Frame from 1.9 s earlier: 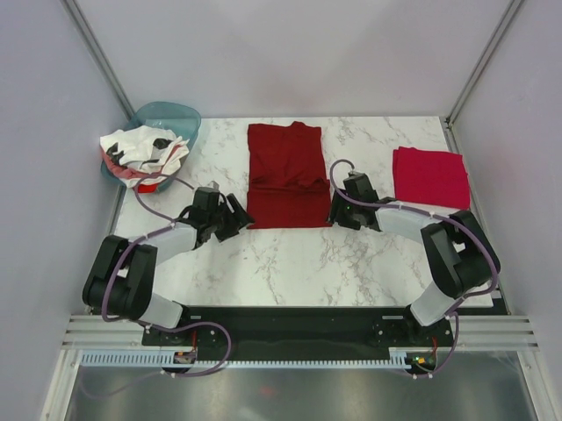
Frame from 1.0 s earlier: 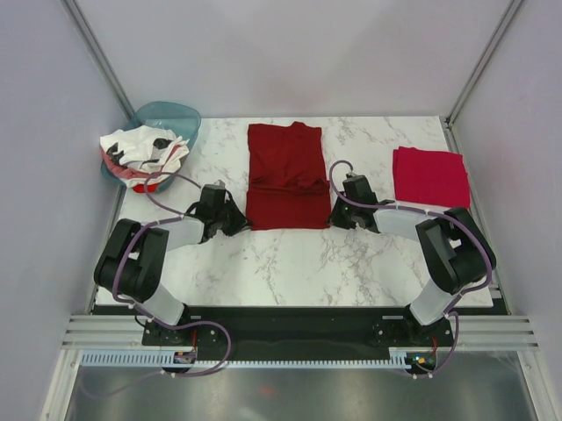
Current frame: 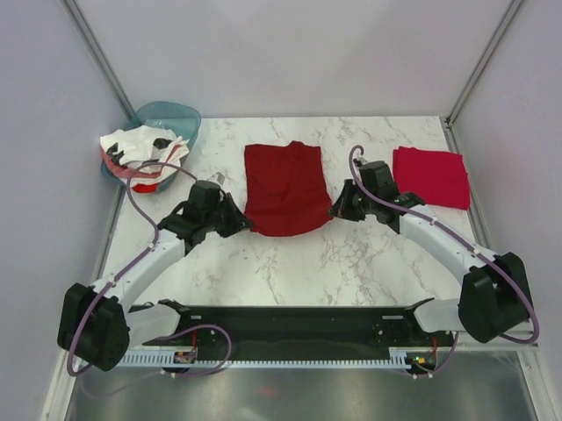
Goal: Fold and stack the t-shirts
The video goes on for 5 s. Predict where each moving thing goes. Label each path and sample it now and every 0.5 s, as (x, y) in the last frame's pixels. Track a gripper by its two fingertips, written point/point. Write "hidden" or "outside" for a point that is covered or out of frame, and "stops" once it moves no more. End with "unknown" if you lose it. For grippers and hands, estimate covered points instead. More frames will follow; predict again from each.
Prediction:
dark red t-shirt: (286, 189) (285, 215) (285, 213) (285, 211) (282, 203) (282, 203) (287, 203) (293, 204) stops
robot's left gripper: (251, 224)/(251, 224) (253, 247)/(253, 247) (251, 243)/(251, 243) (244, 217)/(244, 217) (235, 174)/(254, 161) (234, 187)/(253, 174) (238, 214)/(254, 203) (242, 211)/(257, 200) (244, 208)/(260, 199) stops
robot's right gripper: (329, 214)/(329, 214) (338, 225)/(338, 225) (334, 214)/(334, 214) (324, 187)/(324, 187) (302, 157)/(315, 162) (309, 161)/(331, 167) (320, 200)/(326, 202) (338, 194)/(358, 200) (366, 156)/(387, 158) (392, 167)/(410, 166) (396, 177)/(402, 176)

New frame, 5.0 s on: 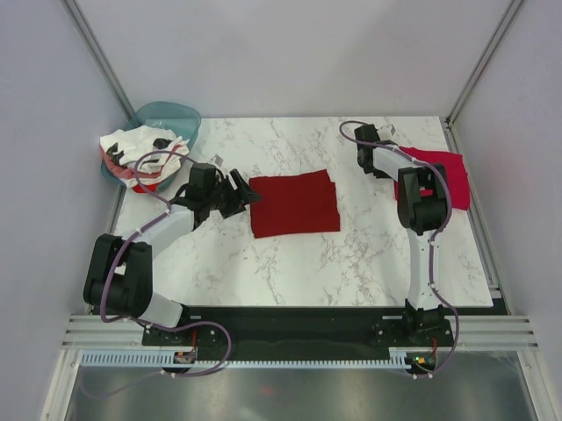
folded crimson t-shirt: (430, 177) (424, 179) (379, 186) stops
robot's left gripper: (245, 207)/(260, 198) (246, 207)/(260, 198) (243, 207)/(260, 197) (242, 204)/(261, 193) (243, 199)/(262, 187) (249, 192)/(266, 179) (255, 190)/(263, 184) (253, 190)/(266, 181) (241, 197)/(258, 187) (250, 191)/(262, 184) (258, 188)/(258, 188)
robot's right gripper: (395, 176)/(403, 176) (388, 183)/(388, 183) (340, 195)/(353, 193) (321, 178)/(342, 179) (315, 182)/(335, 185) (311, 173)/(330, 177) (316, 173)/(321, 174) (316, 177)/(316, 177) (317, 178)/(317, 178) stops

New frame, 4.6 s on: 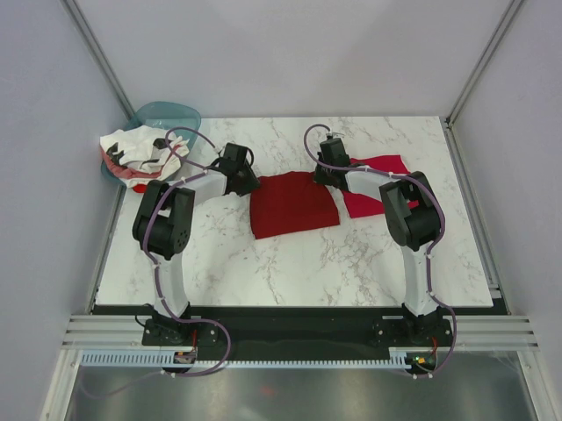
dark red t-shirt: (294, 203) (305, 208) (316, 213) (346, 200) (377, 199) (386, 184) (384, 179) (379, 179) stops
robot's left gripper: (253, 190)/(259, 187) (258, 190)/(258, 190) (280, 195)/(280, 195) (304, 194)/(304, 194) (351, 184)/(351, 184) (359, 170)/(359, 170) (348, 162)/(348, 162) (333, 159)/(347, 154) (312, 162)/(329, 157) (286, 186)/(304, 181) (248, 182)/(263, 171)
robot's right gripper: (317, 178)/(317, 178) (318, 183)/(318, 183) (336, 177)/(336, 177) (380, 163)/(380, 163) (424, 170)/(424, 170) (426, 153)/(426, 153) (418, 148)/(418, 148) (407, 135)/(423, 151) (398, 139)/(409, 149) (411, 161)/(417, 169) (357, 135)/(372, 141)

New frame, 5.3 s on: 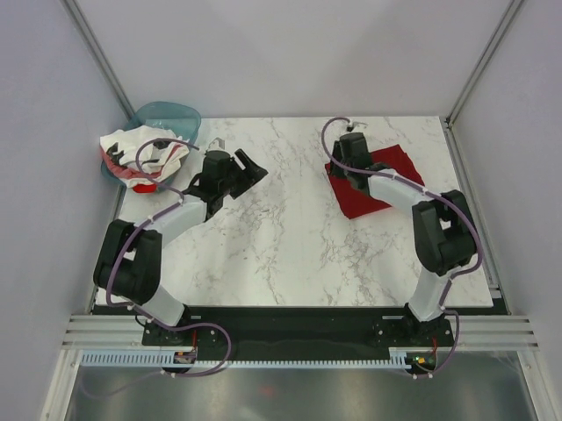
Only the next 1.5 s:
dark red t-shirt: (376, 181) (379, 181) (392, 180) (400, 180)
robot's right gripper: (331, 167)/(343, 169) (316, 185)/(327, 184) (341, 181)/(356, 183) (319, 172)/(347, 172)

